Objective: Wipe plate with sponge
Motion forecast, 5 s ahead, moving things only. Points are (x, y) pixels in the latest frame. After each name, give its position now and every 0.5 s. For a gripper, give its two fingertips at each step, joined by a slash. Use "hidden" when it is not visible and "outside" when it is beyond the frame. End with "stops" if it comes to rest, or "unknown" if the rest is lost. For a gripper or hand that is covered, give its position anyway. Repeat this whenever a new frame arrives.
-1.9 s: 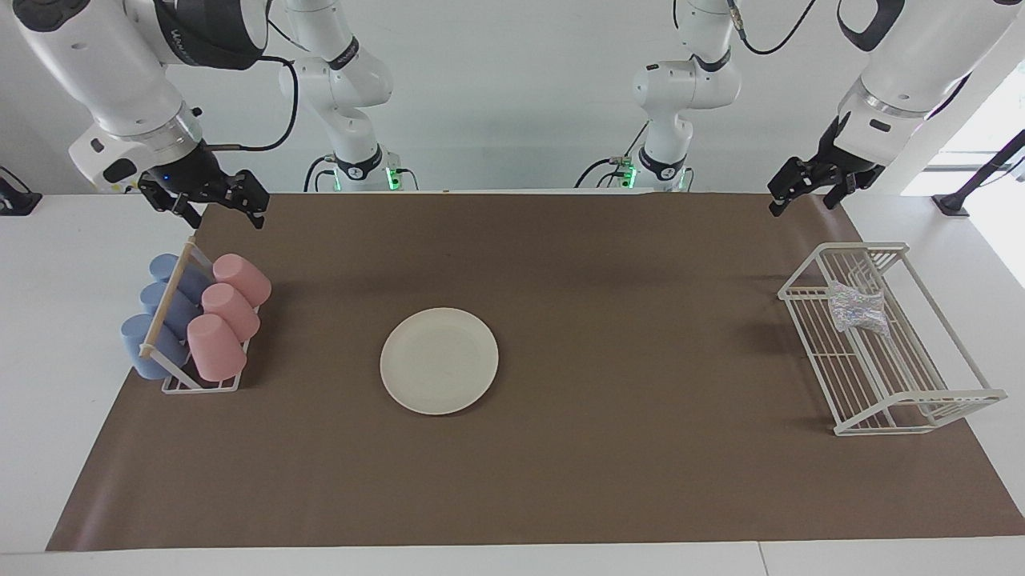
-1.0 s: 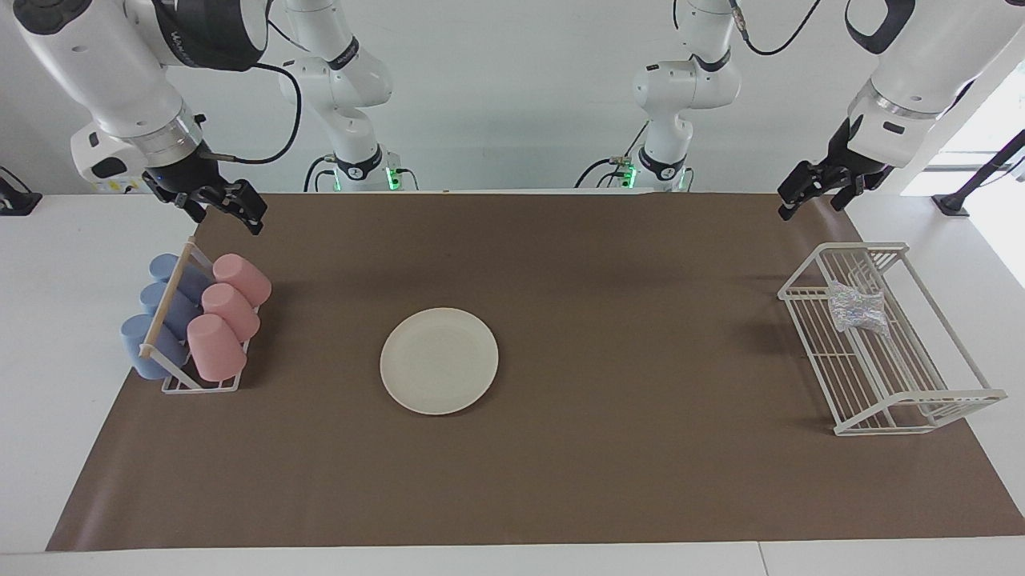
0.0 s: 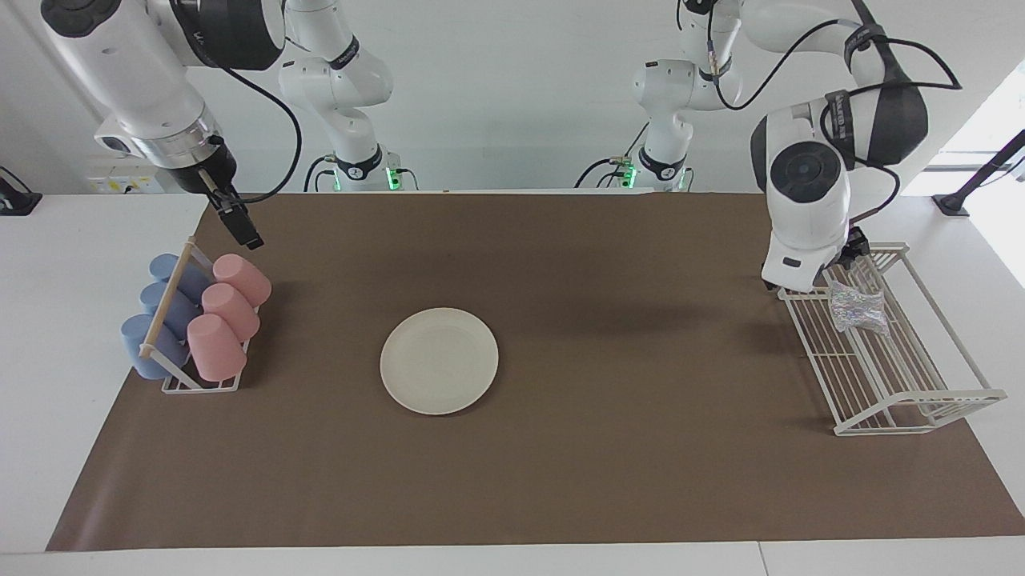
silver mesh sponge: (857, 309) (857, 309) (863, 312) (854, 312) (795, 276) (747, 246) (705, 236) (605, 219) (555, 208) (536, 198) (530, 194)
robot's left gripper: (804, 303)/(857, 280) (816, 317)/(867, 293) (835, 311)/(853, 303) (841, 307)/(843, 306) (795, 257)/(797, 256) (757, 228)/(758, 228) (684, 212)/(684, 213) (612, 201)/(612, 202) (574, 198)/(574, 199) (554, 183)/(553, 184) (553, 183)/(553, 184)
robot's right gripper: (240, 205)/(258, 245) (258, 200)/(264, 244) (311, 196)/(313, 240) (354, 188)/(351, 231) (348, 189)/(346, 232) (353, 188)/(351, 230) (362, 184)/(363, 227) (360, 184)/(362, 227) (403, 178)/(407, 218) (481, 160)/(490, 196) (503, 160)/(510, 196)

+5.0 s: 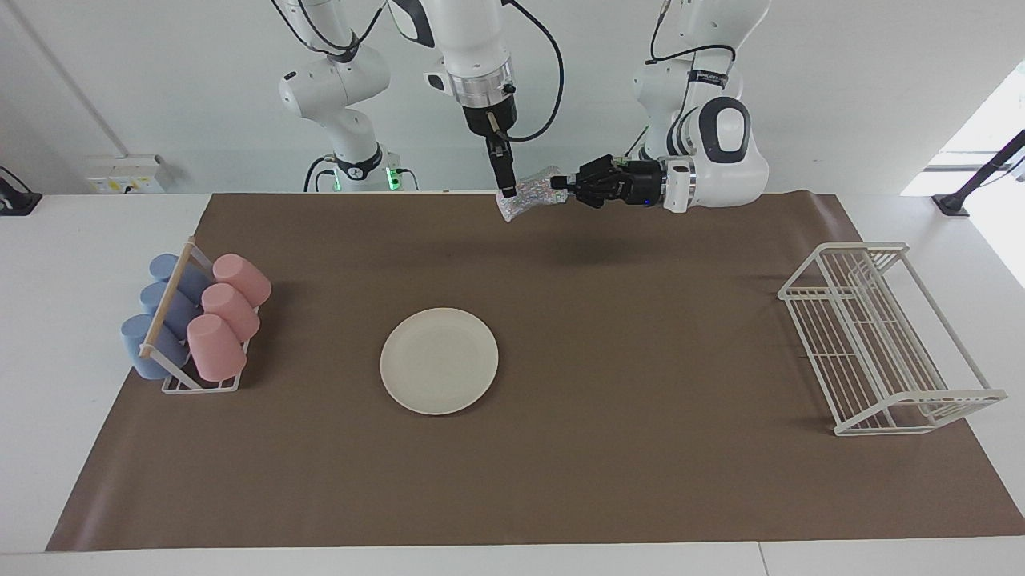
silver mesh sponge: (530, 194) (532, 194) (533, 194) (535, 191) (533, 193) (506, 253) (475, 320) (445, 343) (442, 348) (456, 339) (417, 354)
robot's left gripper: (553, 183)/(553, 184) (553, 183)/(553, 184) (554, 184)/(554, 184) (553, 182)/(553, 183) (559, 174)/(555, 190) (588, 184)/(588, 207) (630, 204)/(644, 224) (671, 227)/(700, 239) (708, 250)/(748, 256) stops
robot's right gripper: (504, 160)/(511, 195) (516, 168)/(524, 200) (520, 173)/(527, 198) (529, 188)/(529, 190) (529, 187)/(530, 189) (482, 253)/(483, 254) (465, 327)/(466, 328) (448, 344)/(449, 345) (424, 352)/(425, 354) (461, 340)/(461, 341) (413, 358)/(413, 359)

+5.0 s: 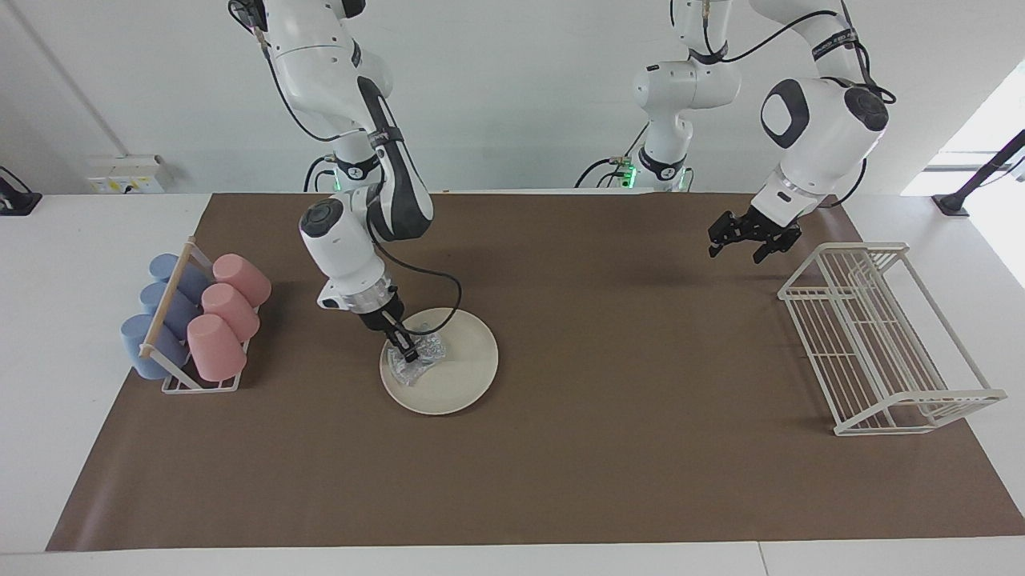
silver mesh sponge: (415, 355) (449, 341) (473, 316) (487, 265) (520, 233) (522, 212) (523, 212) (524, 213) (524, 213) (524, 214) (561, 234)
robot's left gripper: (713, 255)/(754, 260) (713, 255)/(753, 260) (712, 255)/(753, 260) (678, 249)/(706, 257) (634, 225)/(646, 241) (616, 204)/(615, 225) (567, 193)/(573, 217) (532, 195)/(541, 216) (534, 205)/(536, 209) (534, 205)/(535, 207) (568, 225)/(569, 226)
robot's right gripper: (415, 357)/(416, 358) (459, 339)/(460, 341) (469, 324)/(470, 325) (474, 275)/(474, 277) (516, 220)/(516, 222) (516, 210)/(516, 212) (516, 211)/(517, 212) (516, 211)/(517, 212) (516, 211)/(517, 213) (508, 202)/(512, 216) (419, 193)/(446, 224)

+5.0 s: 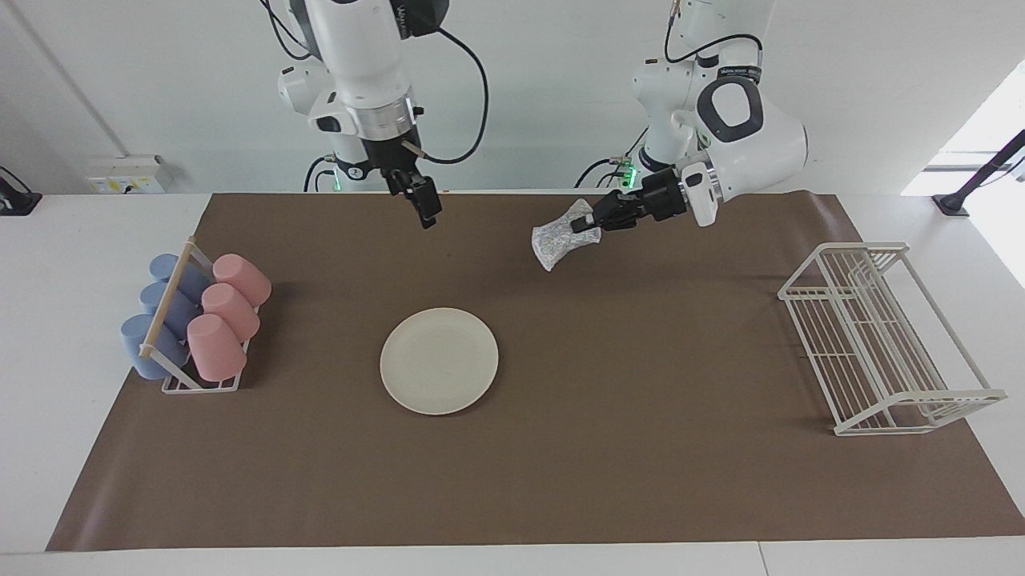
silver mesh sponge: (564, 235) (633, 260) (693, 278) (760, 289) (876, 285) (901, 299) (879, 308) (870, 314) stops
robot's left gripper: (572, 226)/(573, 227) (624, 251)/(626, 252) (707, 270)/(709, 270) (785, 272)/(788, 271) (876, 261)/(880, 260) (889, 284)/(892, 282) (860, 303)/(862, 301) (855, 305)/(857, 304) (859, 310)/(864, 307) (842, 321)/(880, 296) (840, 322)/(886, 291)
robot's right gripper: (411, 193)/(439, 224) (277, 223)/(323, 238) (233, 235)/(290, 232) (223, 232)/(280, 229) (215, 231)/(274, 227) (207, 229)/(265, 226) stops

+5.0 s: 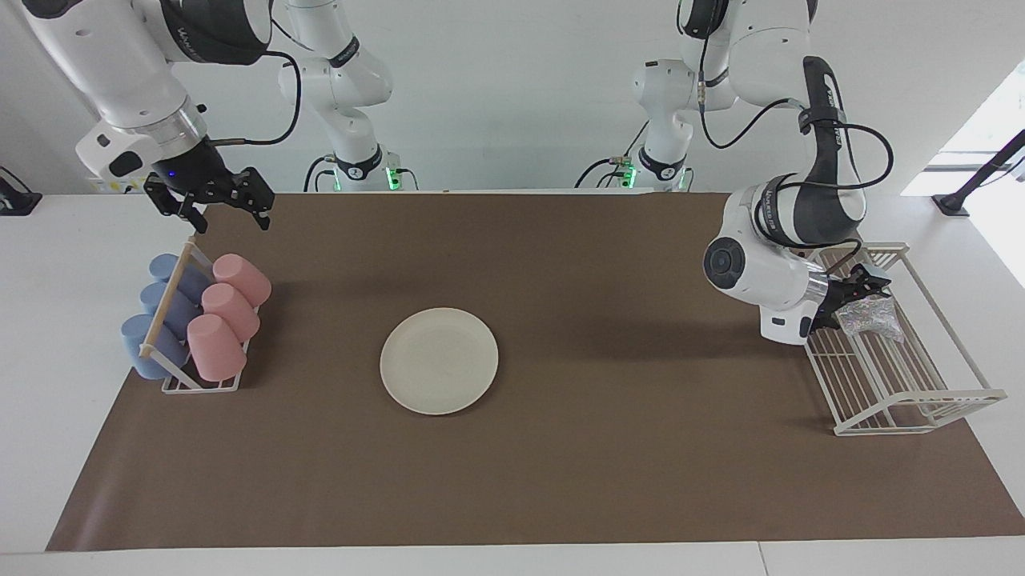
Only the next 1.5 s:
robot's left gripper: (839, 323)/(885, 292) (846, 299)/(901, 269) (822, 255)/(878, 235) (768, 229)/(816, 220)

